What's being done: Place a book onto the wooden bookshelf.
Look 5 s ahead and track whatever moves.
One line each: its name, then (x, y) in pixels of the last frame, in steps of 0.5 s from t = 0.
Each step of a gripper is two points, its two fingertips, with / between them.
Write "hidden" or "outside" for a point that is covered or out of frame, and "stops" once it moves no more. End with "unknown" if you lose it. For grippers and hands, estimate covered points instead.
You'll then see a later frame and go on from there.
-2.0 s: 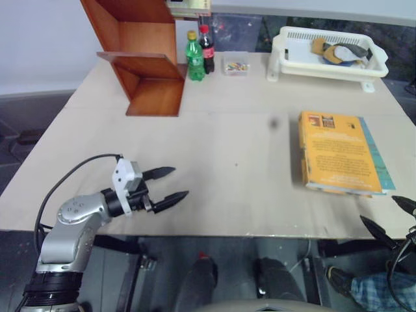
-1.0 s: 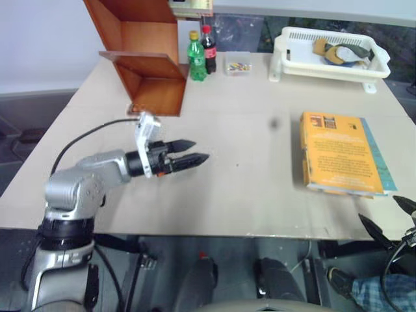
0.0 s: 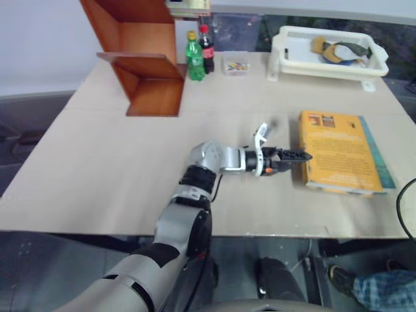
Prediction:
yellow book: (337, 153) (337, 153) (337, 153) (329, 154) (315, 155) (300, 157) (297, 157) (295, 157) (295, 157) (296, 158) (302, 159)
teal book: (348, 155) (348, 155) (348, 155) (339, 155) (324, 154) (309, 153) (306, 153) (304, 153) (304, 153) (305, 154) (309, 155)
left gripper: (312, 157)/(302, 162) (292, 152)/(280, 159) (285, 150)/(272, 158) (272, 150)/(267, 158) (253, 152)/(259, 160) (235, 153)/(252, 161) (229, 149)/(241, 171) (225, 147)/(234, 176) (228, 146)/(236, 165) (257, 150)/(250, 155) (279, 153)/(271, 160)
right gripper: outside outside (381, 155)/(384, 152) (370, 154)/(372, 151) (355, 152)/(356, 149) (339, 151)/(341, 148) (336, 150)/(337, 147) (338, 152)/(339, 148) (357, 159)/(358, 154) (359, 163)/(363, 159) (333, 187)/(341, 180)

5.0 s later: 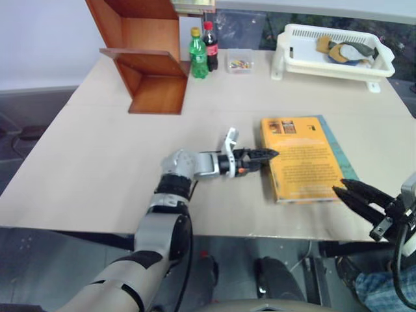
yellow book: (302, 159) (302, 159) (302, 159) (282, 148) (250, 99) (222, 32) (165, 41) (143, 44) (142, 41) stops
left gripper: (279, 153)/(271, 160) (287, 154)/(278, 164) (289, 151)/(280, 163) (266, 144)/(260, 153) (236, 94)/(231, 103) (209, 24)/(207, 34) (162, 30)/(160, 44) (146, 31)/(144, 47) (148, 28)/(154, 52) (172, 39)/(188, 54) (195, 51)/(222, 57)
right gripper: (333, 187)/(341, 180) (318, 213)/(346, 186) (313, 212)/(344, 185) (304, 191)/(338, 167) (286, 176)/(315, 151) (263, 161)/(286, 136) (252, 147)/(275, 122) (251, 144)/(274, 121) (258, 136)/(277, 118) (271, 122)/(283, 111) (285, 108)/(289, 105)

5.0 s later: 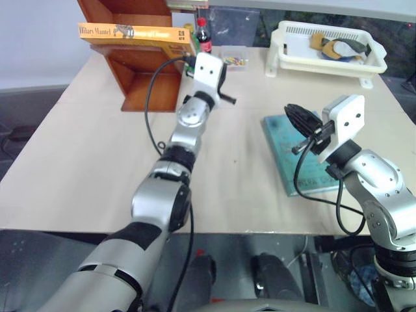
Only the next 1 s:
yellow book: (140, 43) (122, 38) (124, 43)
left gripper: (195, 51)/(222, 57) (168, 35)/(198, 39) (166, 42)/(198, 45)
right gripper: (285, 108)/(289, 105) (288, 96)/(292, 92) (281, 97)/(285, 93)

